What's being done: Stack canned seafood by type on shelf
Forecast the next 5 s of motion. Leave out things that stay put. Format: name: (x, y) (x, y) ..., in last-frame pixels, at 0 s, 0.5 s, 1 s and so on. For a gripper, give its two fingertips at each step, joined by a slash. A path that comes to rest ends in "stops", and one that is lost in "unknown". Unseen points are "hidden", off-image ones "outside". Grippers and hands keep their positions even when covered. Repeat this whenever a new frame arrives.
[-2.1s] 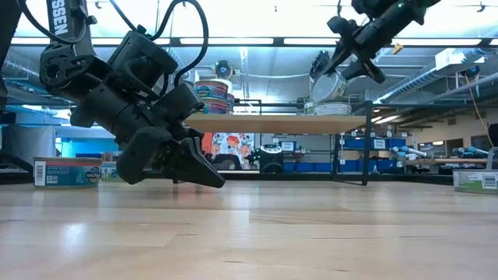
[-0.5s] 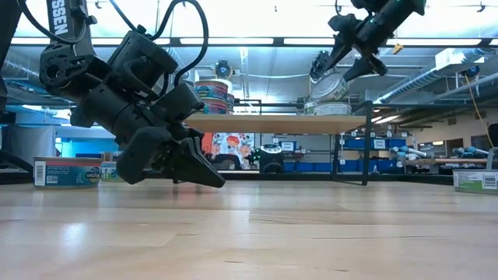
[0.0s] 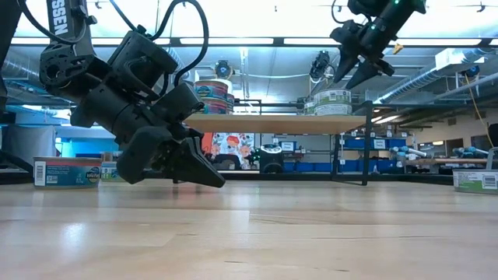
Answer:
robot's left gripper: (223, 185)/(223, 185) (223, 185)/(223, 185) (221, 184)/(220, 185) (223, 179)/(223, 179) (222, 178)/(222, 178) (222, 178)/(222, 178) (224, 176)/(224, 176) (234, 167)/(233, 167) stops
robot's right gripper: (334, 83)/(346, 89) (331, 79)/(334, 81) (324, 67)/(324, 68) (310, 77)/(311, 78) (309, 69)/(309, 70) (320, 63)/(320, 63) (338, 66)/(338, 66) (348, 38)/(348, 39) (377, 52)/(376, 53) outside outside

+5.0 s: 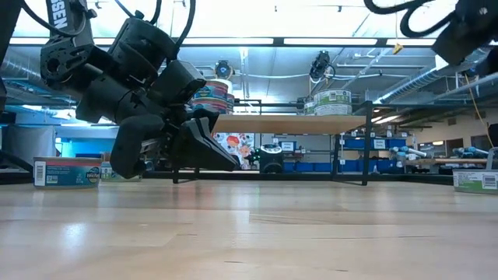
blue and pink salmon can: hidden hidden (382, 180) (348, 178) (340, 178) (334, 178) (306, 178) (295, 177) (282, 164) (260, 161) (253, 161)
robot's left gripper: (235, 167)/(235, 168) (235, 168)/(235, 168) (235, 168)/(234, 168) (239, 164)/(238, 164) (271, 142)/(271, 139) (276, 148)/(282, 137) (271, 155)/(278, 144) (264, 167)/(270, 160) (266, 169)/(267, 167) (256, 182)/(256, 181) (258, 178)/(258, 178)
robot's right gripper: outside outside (393, 165)/(393, 165) (299, 141)/(299, 142) (403, 144)/(402, 144) (370, 181)/(370, 180) (337, 169)/(337, 168) (331, 164)/(330, 164) (331, 163)/(331, 163) (320, 129)/(320, 129) (318, 129)/(318, 129)

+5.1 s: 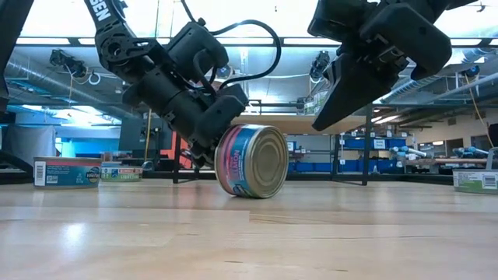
blue and pink salmon can: (252, 161) (254, 161) (255, 161) (256, 161) (256, 161) (256, 161) (256, 161) (256, 161) (256, 161) (266, 161) (268, 161)
robot's left gripper: (257, 179)/(257, 179) (236, 165)/(237, 165) (216, 158)/(217, 158) (201, 148)/(201, 148) (193, 149)/(192, 149) (194, 149)/(194, 149) (192, 152)/(192, 152) stops
robot's right gripper: (318, 129)/(318, 129) (318, 129)/(317, 129) (317, 129)/(316, 129) (291, 103)/(291, 104) (274, 84)/(272, 88) (270, 96)/(260, 95) (265, 91)/(246, 88) (268, 94)/(243, 93) (280, 137)/(246, 129) (283, 143)/(255, 139) (281, 144)/(259, 140)

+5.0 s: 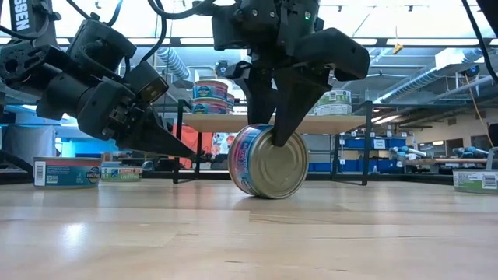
blue and pink salmon can: (268, 161) (266, 161) (263, 161) (263, 146) (254, 73) (267, 60) (265, 73) (257, 88) (250, 103) (247, 106) (246, 106)
robot's right gripper: (281, 144)/(259, 140) (278, 143)/(256, 140) (274, 142)/(252, 139) (279, 139)/(258, 131) (256, 72)/(248, 57) (268, 54)/(271, 39) (259, 92)/(261, 78) (248, 105)/(252, 90) (238, 111)/(243, 98) (234, 100)/(236, 87) (259, 108)/(259, 108)

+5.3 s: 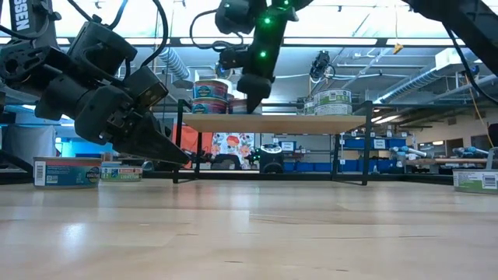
green-labeled tuna can: (121, 172) (121, 172) (121, 172) (121, 172) (121, 172) (121, 172) (121, 172) (121, 172) (122, 171) (123, 167) (126, 163)
robot's left gripper: (188, 161)/(187, 161) (188, 161)/(187, 161) (187, 163)/(186, 163) (182, 164)/(181, 164) (193, 145)/(192, 145) (151, 136)/(151, 136) (125, 145)/(125, 146) (127, 153)/(127, 153) (122, 166)/(122, 166) (122, 168)/(122, 169) (125, 163)/(125, 163)
robot's right gripper: (250, 112)/(250, 111) (248, 113)/(248, 113) (251, 89)/(251, 88) (243, 97)/(243, 97) (279, 84)/(279, 84) (320, 94)/(320, 94) (325, 103)/(325, 103) stops

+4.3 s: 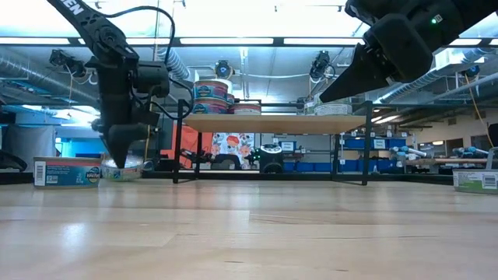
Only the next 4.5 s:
green-labeled tuna can: (122, 169) (125, 164) (131, 162) (140, 162) (146, 163) (147, 163) (144, 162) (138, 145) (145, 95) (165, 39)
robot's left gripper: (122, 169)/(122, 169) (122, 166)/(122, 167) (138, 148)/(138, 148) (144, 131)/(145, 134) (141, 137)/(147, 141) (140, 149)/(147, 153) (135, 154)/(138, 157) (124, 141)/(127, 143) (121, 99)/(126, 99) (152, 38)/(155, 29)

